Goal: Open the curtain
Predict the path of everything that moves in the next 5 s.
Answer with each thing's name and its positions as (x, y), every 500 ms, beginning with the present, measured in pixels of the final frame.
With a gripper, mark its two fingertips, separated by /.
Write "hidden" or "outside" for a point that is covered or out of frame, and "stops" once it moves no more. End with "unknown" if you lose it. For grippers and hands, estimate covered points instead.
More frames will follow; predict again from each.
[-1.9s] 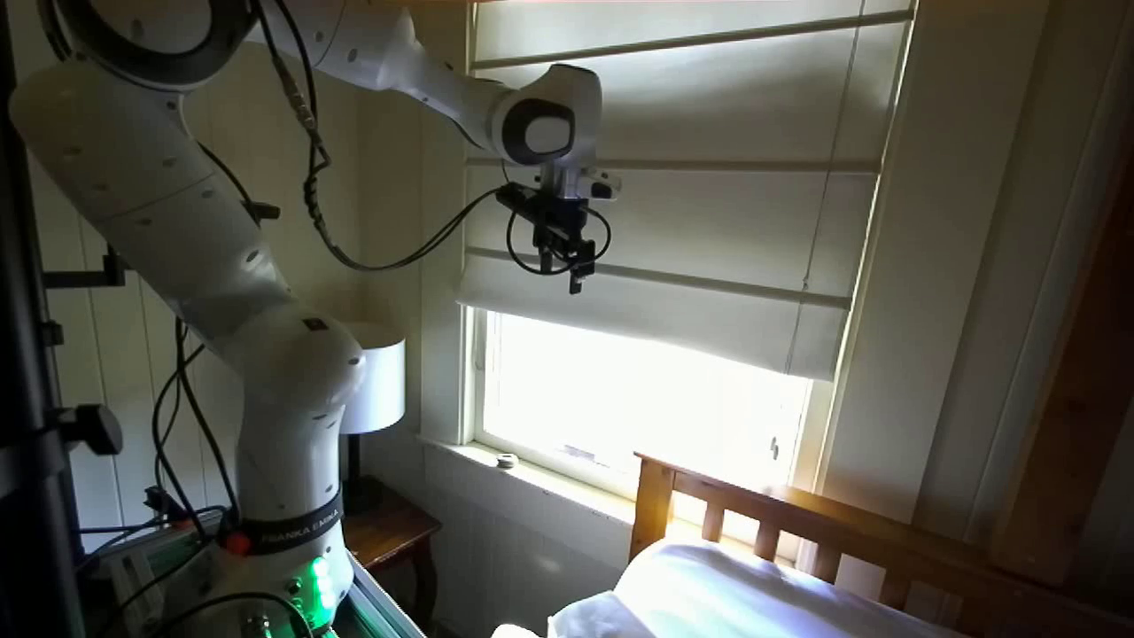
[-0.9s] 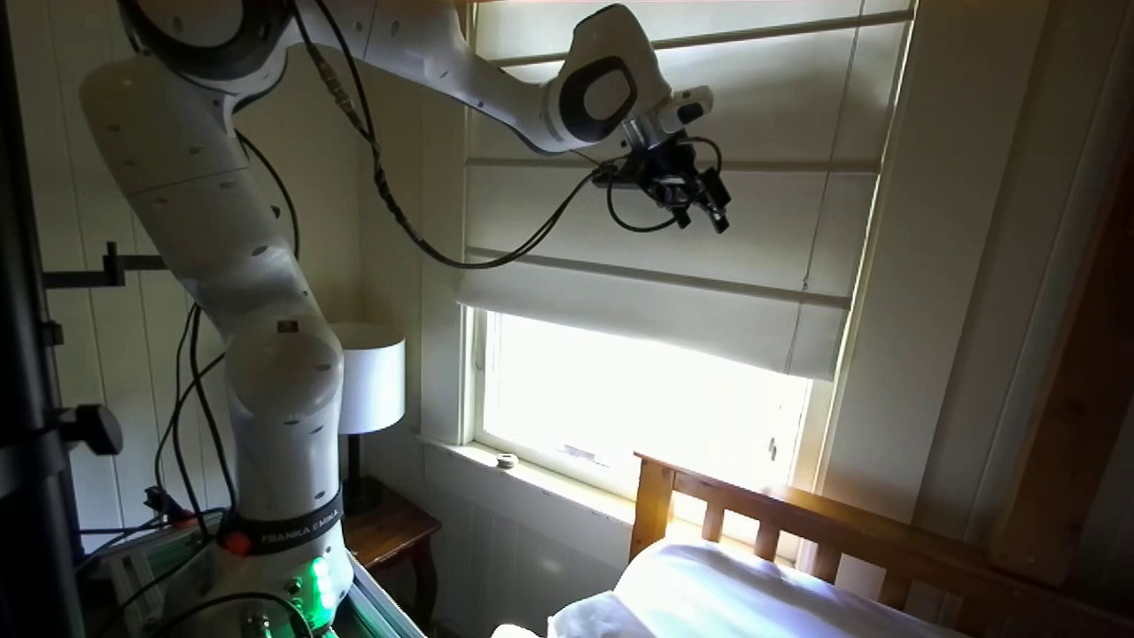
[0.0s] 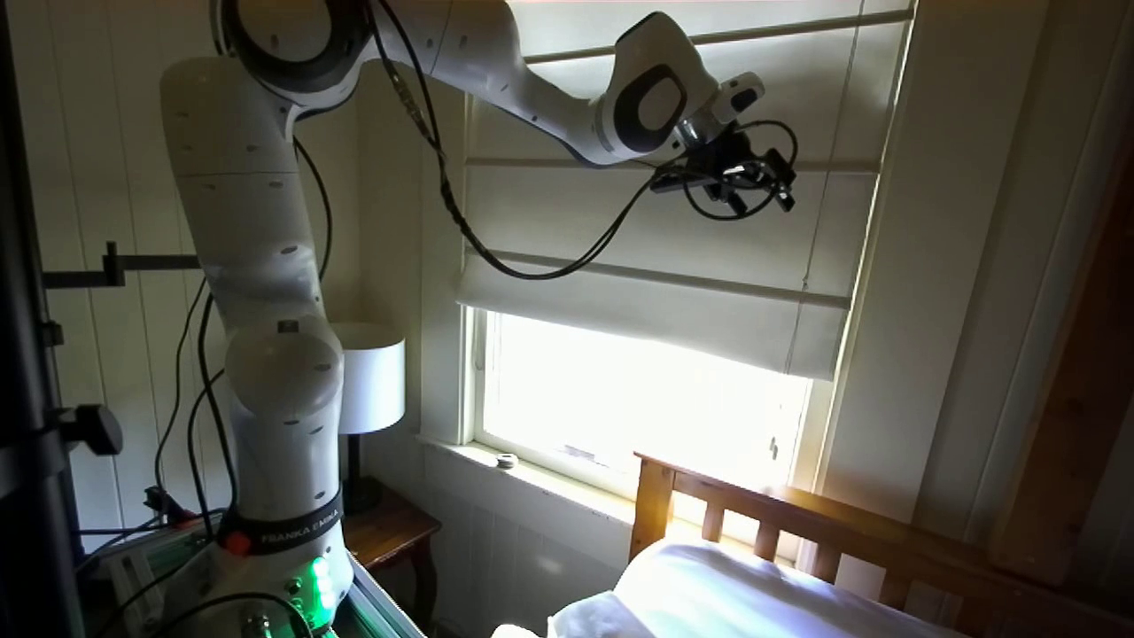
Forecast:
gripper: (790, 207)/(746, 212) (810, 213)/(763, 219) (823, 239)/(778, 238) (835, 248)/(789, 245) (844, 258)/(797, 253) (831, 257)/(782, 253) (827, 260)/(779, 255) (834, 267)/(794, 259) (816, 270)/(803, 267) (809, 270)/(808, 269) (802, 283)/(801, 283)

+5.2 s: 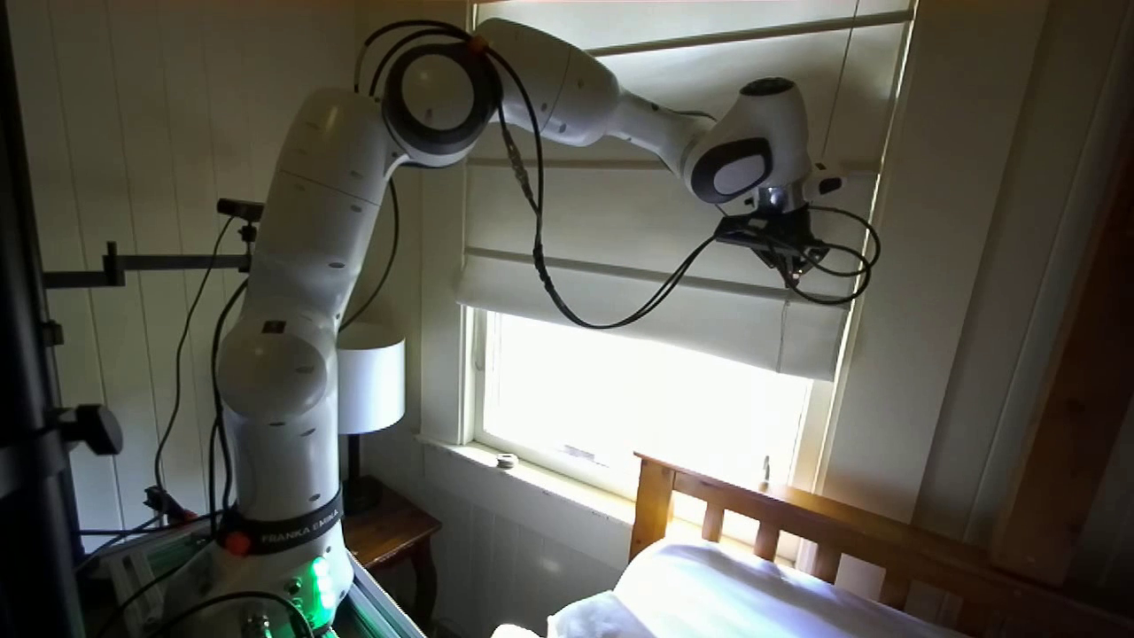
white roman shade curtain: (679, 172) (679, 165) (680, 158) (680, 158) (682, 156) (683, 149) stops
thin curtain pull cord: (808, 236) (803, 240) (797, 245) (797, 246) (804, 251) (804, 260) (797, 272) (791, 278) (801, 278) (816, 278) (817, 280)
gripper: (794, 286)/(794, 286) (777, 324)/(777, 324) (767, 351)/(767, 351) (767, 350)/(767, 350) (777, 361)/(777, 361) (772, 390)/(771, 389) (759, 422)/(758, 422) (740, 440)/(740, 439) (753, 439)/(753, 439) (769, 441)/(769, 440) (758, 451)/(758, 450)

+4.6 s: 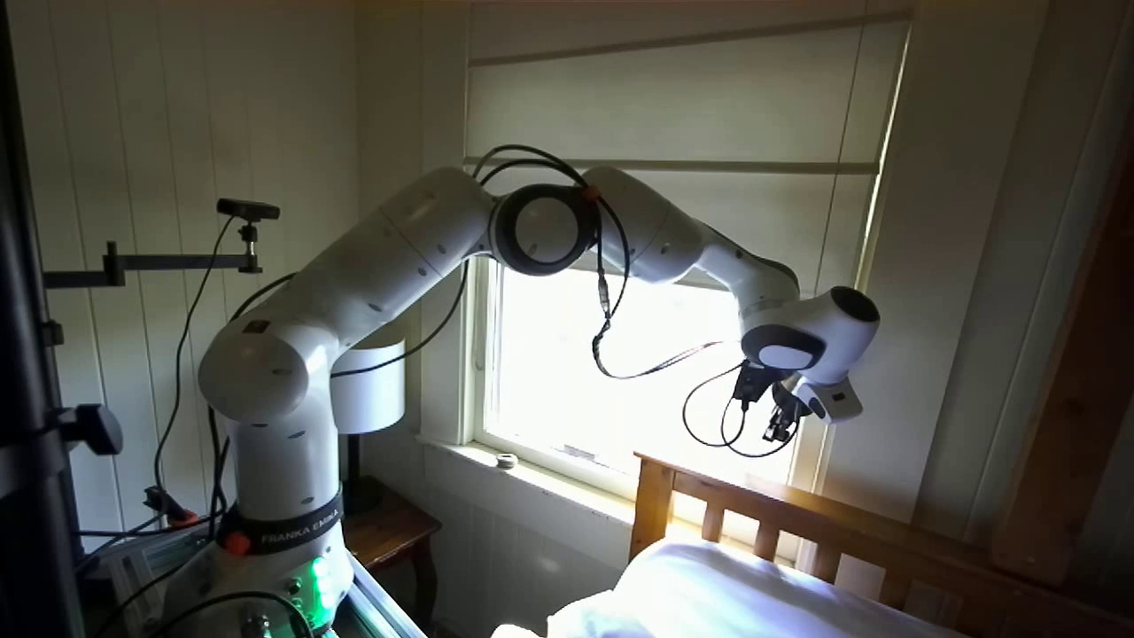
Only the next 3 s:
gripper: (768, 441)/(769, 441) (755, 453)/(755, 453) (746, 457)/(746, 456) (731, 486)/(742, 473) (761, 502)/(777, 468) (787, 456)/(790, 414) (747, 432)/(732, 393)

